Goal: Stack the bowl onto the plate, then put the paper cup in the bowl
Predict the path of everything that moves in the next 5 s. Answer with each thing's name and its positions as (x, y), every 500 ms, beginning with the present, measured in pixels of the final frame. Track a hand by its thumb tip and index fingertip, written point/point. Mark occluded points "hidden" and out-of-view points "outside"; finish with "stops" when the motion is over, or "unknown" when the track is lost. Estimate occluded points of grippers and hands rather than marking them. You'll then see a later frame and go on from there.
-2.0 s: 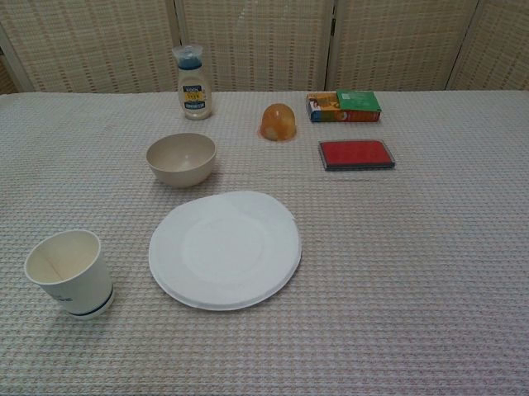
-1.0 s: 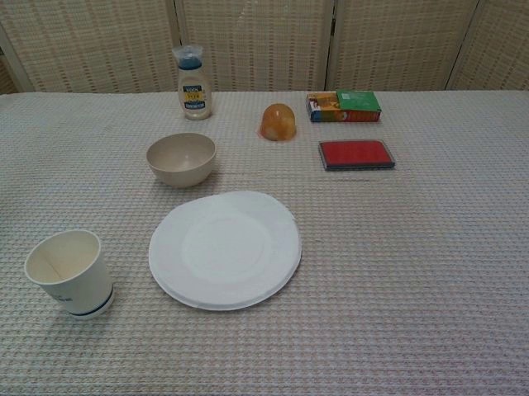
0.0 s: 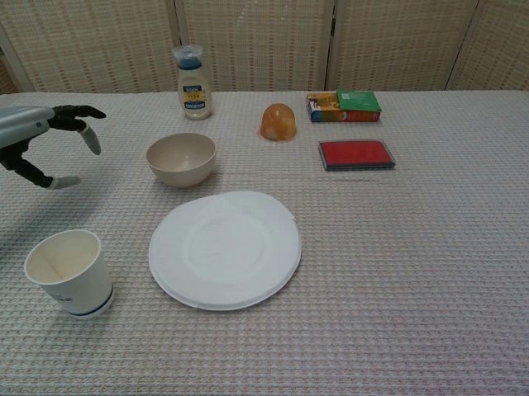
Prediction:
beige bowl: (182, 159) (182, 159) (182, 159) (182, 159) (182, 159) (183, 159) (181, 153) (175, 142) (169, 141) (182, 152) (174, 166)
robot hand: (79, 180)/(98, 153) (111, 172)/(129, 148) (141, 175)/(158, 153) (159, 181)/(171, 168) (161, 183)/(167, 170) (166, 180)/(166, 167) (168, 175)/(167, 159) (164, 170)/(162, 153) (160, 176)/(157, 160) (170, 186)/(168, 172) (167, 205)/(164, 190)

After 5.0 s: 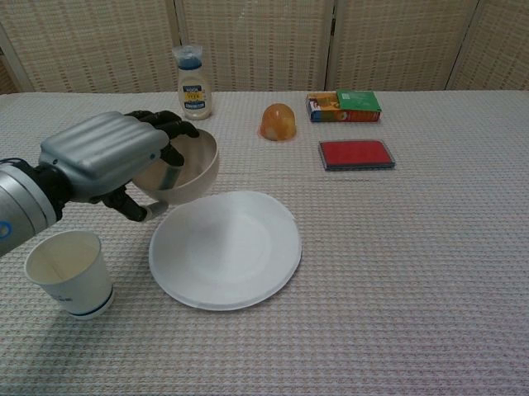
beige bowl: (174, 166) (196, 195) (203, 201) (209, 217) (212, 226) (217, 224) stops
robot hand: (167, 205)/(164, 190) (185, 236)/(183, 220) (189, 243)/(187, 229) (196, 257)/(193, 243) (200, 265)/(198, 252) (196, 259)/(209, 234) (184, 245)/(210, 204) (123, 207)/(155, 152) (35, 208)/(76, 140) (4, 254)/(66, 176) (22, 289)/(91, 199)

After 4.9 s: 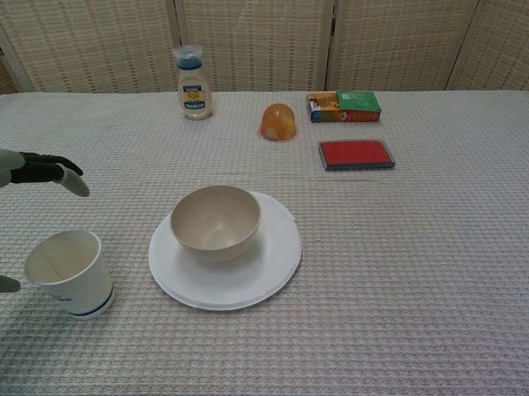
white paper cup: (72, 273) (72, 273) (72, 273) (72, 273) (70, 269) (64, 245) (71, 209) (120, 166) (167, 166) (193, 181) (201, 200)
robot hand: (19, 286)/(87, 195) (36, 302)/(106, 214) (40, 301)/(96, 230) (57, 296)/(107, 232) (58, 291)/(100, 236) (54, 265)/(92, 214) (62, 227)/(97, 181) (110, 180)/(142, 138) (157, 178)/(187, 136) (184, 193)/(213, 152) (193, 213)/(220, 171)

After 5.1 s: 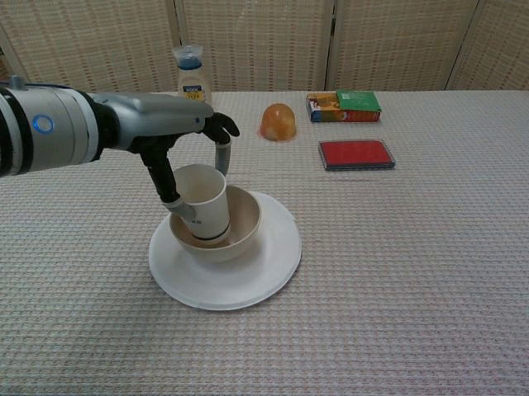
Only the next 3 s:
white paper cup: (203, 204) (207, 218) (216, 213) stops
robot hand: (194, 217)/(221, 175) (202, 233)/(226, 192) (203, 226)/(238, 179) (189, 215)/(239, 151) (85, 169)/(131, 93) outside outside

